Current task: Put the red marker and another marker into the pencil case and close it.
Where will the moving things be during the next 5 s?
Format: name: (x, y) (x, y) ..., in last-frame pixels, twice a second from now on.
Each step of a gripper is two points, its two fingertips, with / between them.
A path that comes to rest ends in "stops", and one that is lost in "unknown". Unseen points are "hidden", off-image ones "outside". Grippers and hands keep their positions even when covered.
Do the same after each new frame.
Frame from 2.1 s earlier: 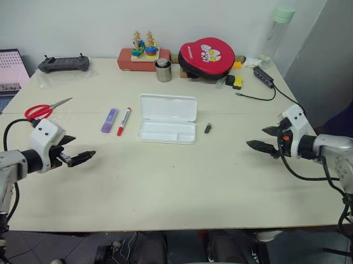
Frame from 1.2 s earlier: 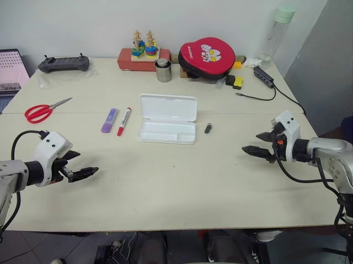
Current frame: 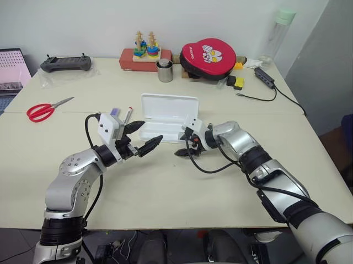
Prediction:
white plastic pencil case: (168, 119) (171, 117) (168, 130) (163, 143) stops
red and white marker: (124, 122) (124, 122) (124, 122) (124, 122) (124, 122) (127, 121) (128, 111) (137, 114) (161, 144) (163, 152) (162, 155)
left gripper: (146, 122)/(163, 136) (143, 120)/(162, 133) (129, 124)/(148, 134) (113, 127)/(133, 132) (113, 126)/(132, 128) (120, 128)/(133, 131) (122, 119)/(127, 122) (128, 121)/(132, 124) (148, 143)/(150, 150) (155, 144)/(155, 155) (139, 112)/(148, 125)
right gripper: (180, 138)/(174, 153) (180, 139)/(178, 144) (179, 152)/(177, 155) (171, 151)/(169, 161) (166, 111)/(158, 132) (175, 80)/(160, 101) (178, 80)/(162, 101) (183, 91)/(172, 115) (189, 114)/(183, 140) (189, 122)/(183, 149) (186, 109)/(178, 135)

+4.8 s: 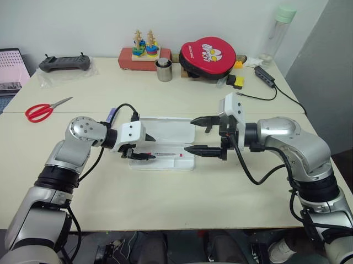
flat purple marker: (110, 120) (110, 120) (110, 120) (111, 120) (124, 118) (162, 139) (152, 160) stops
left gripper: (156, 140)/(156, 157) (114, 69)/(137, 77) (107, 103)/(127, 108) (105, 124)/(119, 126) (119, 121)/(126, 125) (152, 134)/(154, 146) (144, 153)/(144, 165) (153, 146)/(153, 162) (172, 109)/(182, 126) (181, 92)/(196, 109) (184, 88)/(199, 105)
right gripper: (190, 122)/(184, 148) (181, 90)/(170, 114) (175, 81)/(162, 105) (172, 76)/(157, 99) (178, 78)/(165, 102) (197, 90)/(189, 116) (200, 100)/(190, 126) (201, 103)/(190, 126) (211, 117)/(195, 125) (214, 125)/(203, 127) (216, 124)/(210, 125)

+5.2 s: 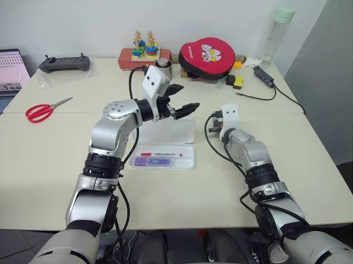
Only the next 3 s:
white plastic pencil case: (163, 143) (163, 143) (163, 143) (163, 143) (162, 145) (161, 153) (162, 156)
small black USB drive: (216, 123) (199, 127) (186, 161) (187, 161) (187, 161) (187, 161) hidden
left gripper: (184, 86)/(200, 103) (152, 113)/(162, 135) (140, 142)/(146, 165) (140, 133)/(148, 155) (127, 114)/(142, 130) (121, 122)/(135, 139) (117, 120)/(134, 133)
right gripper: (218, 122)/(213, 123) (199, 126)/(197, 130) (184, 158)/(183, 164) (183, 142)/(179, 156) (174, 99)/(168, 110) (173, 130)/(170, 134) (182, 132)/(181, 136)

